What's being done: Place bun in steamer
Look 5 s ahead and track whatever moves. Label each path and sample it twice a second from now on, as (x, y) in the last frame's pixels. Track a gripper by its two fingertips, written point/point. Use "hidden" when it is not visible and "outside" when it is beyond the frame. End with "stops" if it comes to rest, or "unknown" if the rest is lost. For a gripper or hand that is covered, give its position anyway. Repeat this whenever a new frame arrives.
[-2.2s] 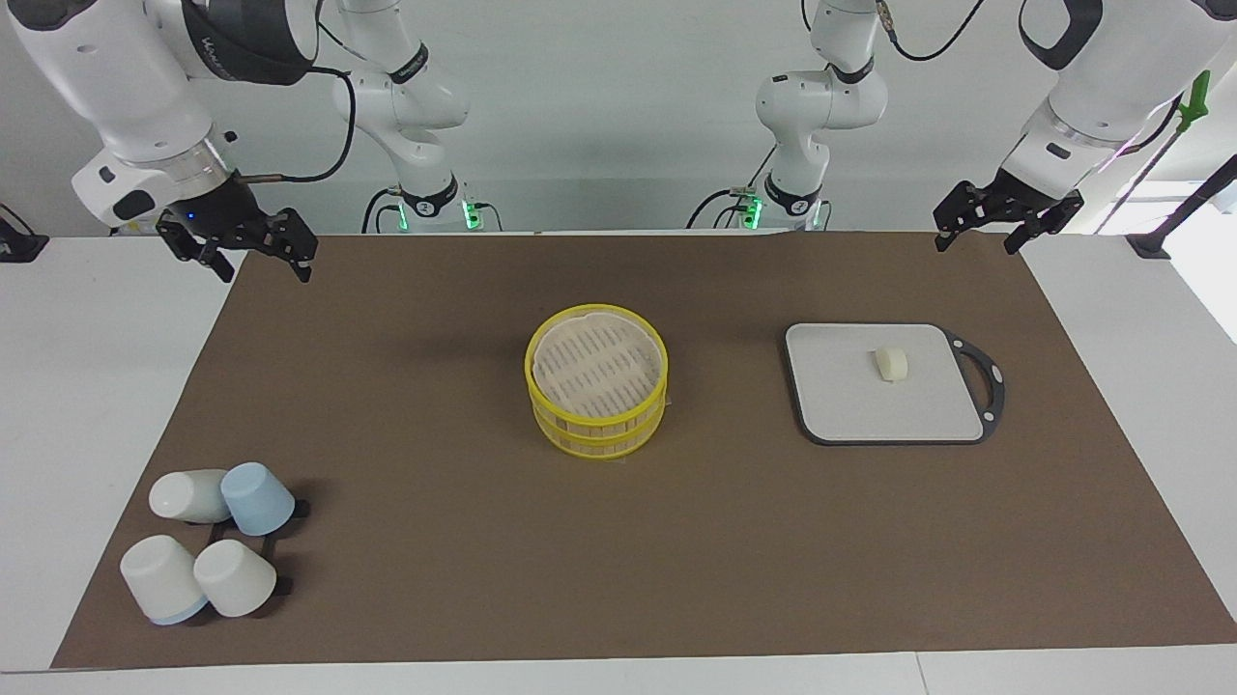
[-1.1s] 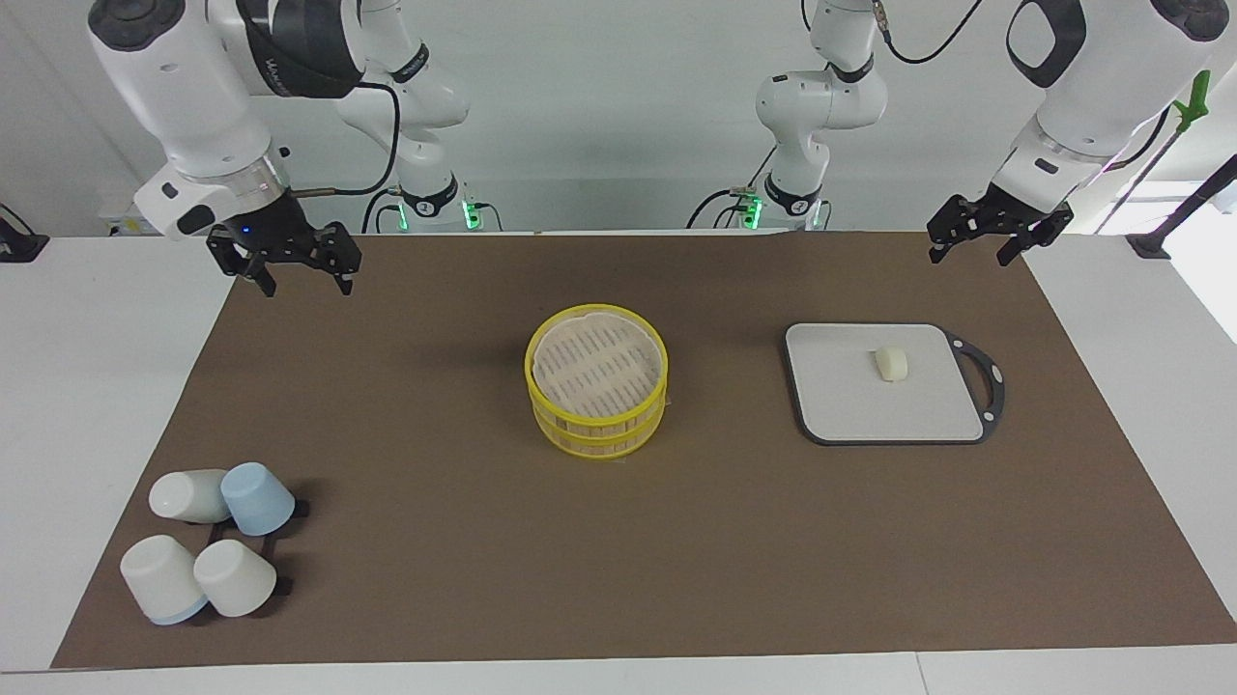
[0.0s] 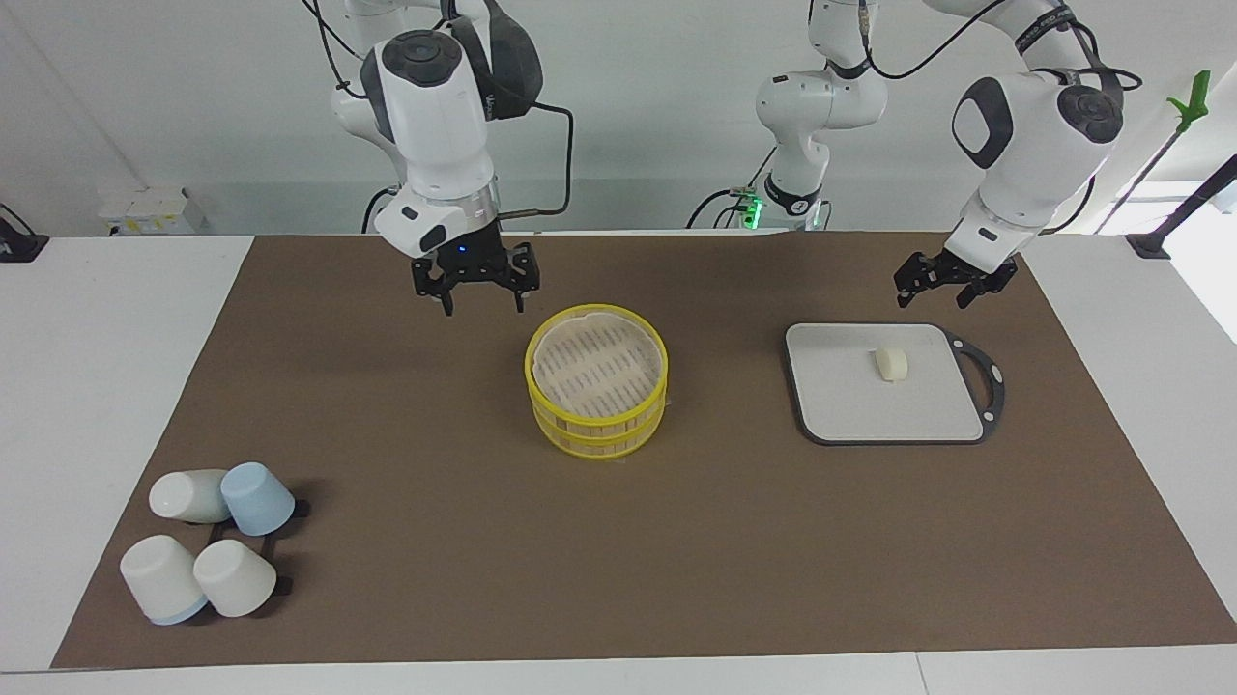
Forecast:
yellow-rimmed steamer lid: (597, 371) (597, 371) (597, 371) (597, 371) (597, 371) (597, 371) (596, 367) (541, 378) (478, 386) (458, 386) (445, 390)
small white bun: (891, 363) (891, 363) (891, 363) (891, 363) (891, 363) (891, 363) (891, 363) (893, 364) (894, 366) (878, 365) (809, 366)
robot's left gripper: (895, 316)/(949, 316) (879, 337)/(930, 339) (879, 354)/(930, 357) (881, 359)/(931, 362) (878, 362)/(928, 365) (877, 363)/(927, 366) (876, 365)/(925, 369) (878, 367)/(921, 370) (888, 371)/(902, 372) (872, 371)/(886, 371) (799, 372)/(813, 370)
robot's right gripper: (497, 306)/(560, 303) (591, 321)/(651, 320) (631, 344)/(688, 345) (630, 354)/(687, 355) (638, 356)/(691, 356) (640, 363)/(684, 364) (661, 365)/(666, 365) (616, 371)/(622, 370) (548, 374)/(554, 374) (535, 375)/(541, 374) (526, 375)/(532, 375)

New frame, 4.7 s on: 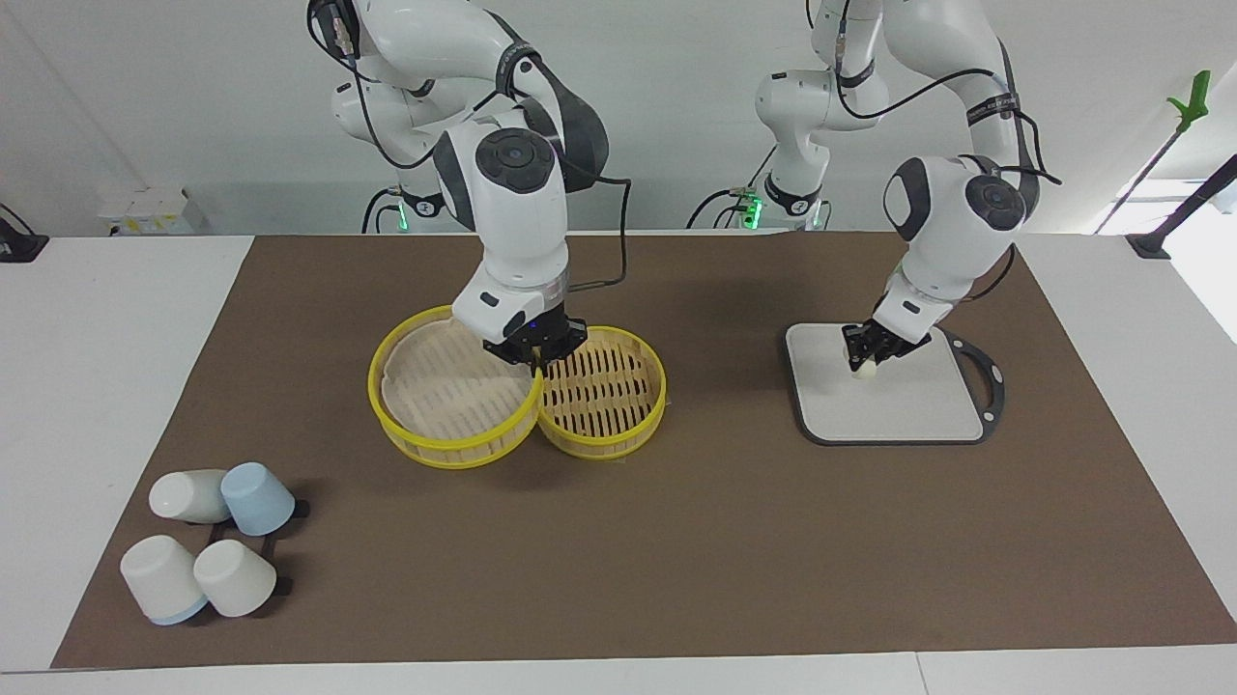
yellow-rimmed steamer lid: (456, 386) (438, 392) (435, 391) (384, 416) (375, 423) (375, 423) (385, 415) (450, 392) (541, 350) (564, 335) (581, 352)
small white bun: (866, 363) (769, 365) (713, 359) (625, 353) (595, 367) (595, 367) (595, 367) (595, 367) hidden hidden hidden
robot's left gripper: (853, 368)/(867, 368) (748, 369)/(762, 367) (666, 356)/(681, 355) (607, 361)/(622, 361) (585, 374)/(600, 374) (570, 369)/(621, 370) (645, 350)/(699, 345) (769, 345)/(823, 342) (869, 325)/(923, 329) (898, 304)/(954, 306) (927, 271)/(989, 272)
robot's right gripper: (535, 374)/(541, 373) (520, 376)/(527, 376) (516, 377)/(523, 376) (455, 396)/(461, 395) (456, 396)/(463, 394) (456, 396)/(463, 394) (464, 392)/(471, 390) (564, 364)/(571, 363) (633, 334)/(639, 334) (642, 331)/(647, 331) (660, 360)/(666, 360)

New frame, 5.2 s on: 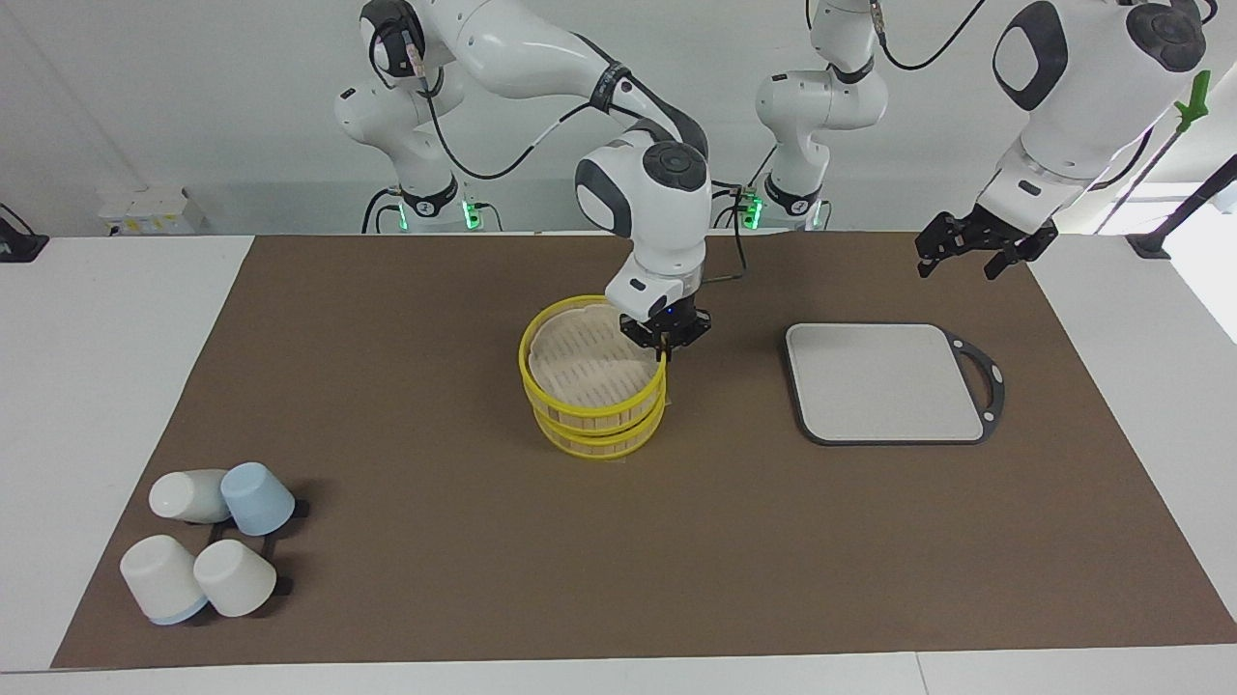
robot's right gripper: (663, 362)/(668, 361) (666, 376)/(671, 376) (669, 372)/(675, 372) (663, 369)/(669, 368) (662, 368)/(667, 368) (656, 369)/(671, 368) (614, 372)/(670, 372) (524, 382)/(588, 376) (445, 360)/(514, 351) (364, 310)/(436, 300) (330, 294)/(401, 286)

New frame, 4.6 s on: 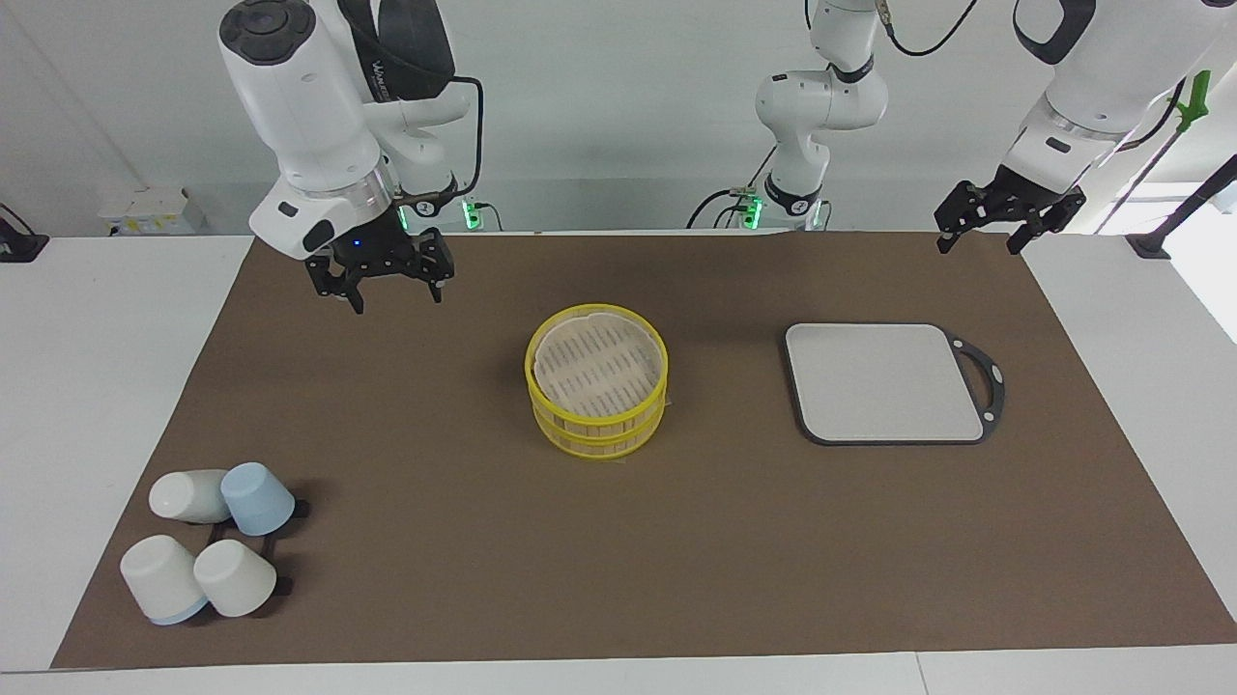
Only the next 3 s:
robot's right gripper: (360, 303)/(431, 294) (310, 295)/(381, 289) (276, 297)/(347, 292) stops

